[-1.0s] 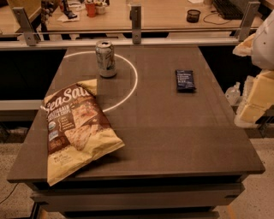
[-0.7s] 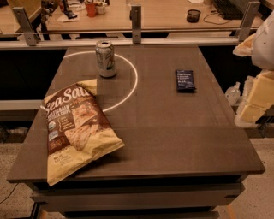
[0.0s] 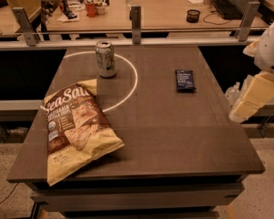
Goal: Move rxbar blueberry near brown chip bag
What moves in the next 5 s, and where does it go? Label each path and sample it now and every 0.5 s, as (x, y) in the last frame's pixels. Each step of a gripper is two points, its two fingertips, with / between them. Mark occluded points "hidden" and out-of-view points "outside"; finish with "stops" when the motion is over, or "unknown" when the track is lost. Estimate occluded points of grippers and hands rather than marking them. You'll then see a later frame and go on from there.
robot gripper: (233, 118)/(245, 51) (225, 107)/(259, 57) (219, 95)/(260, 56) (210, 89)/(244, 53) (200, 85)/(226, 53) (194, 85)/(215, 54) (188, 86)/(204, 54) (185, 88)/(200, 57) (181, 92)/(194, 61) (178, 93)/(188, 63) (176, 91)/(184, 66)

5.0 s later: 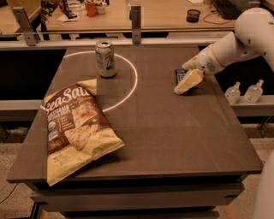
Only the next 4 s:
dark blue RXBAR blueberry bar: (185, 80) (183, 84) (182, 88) (170, 90) (158, 90) (149, 92) (144, 95) (137, 101) (128, 109)
robot gripper: (176, 91)/(184, 66) (178, 83)/(181, 68) (179, 74)/(178, 70) (169, 74)/(167, 70) (157, 74)/(156, 69) (148, 75)/(147, 70) (143, 78)/(142, 74) (136, 84)/(134, 79) (127, 92)/(125, 87)

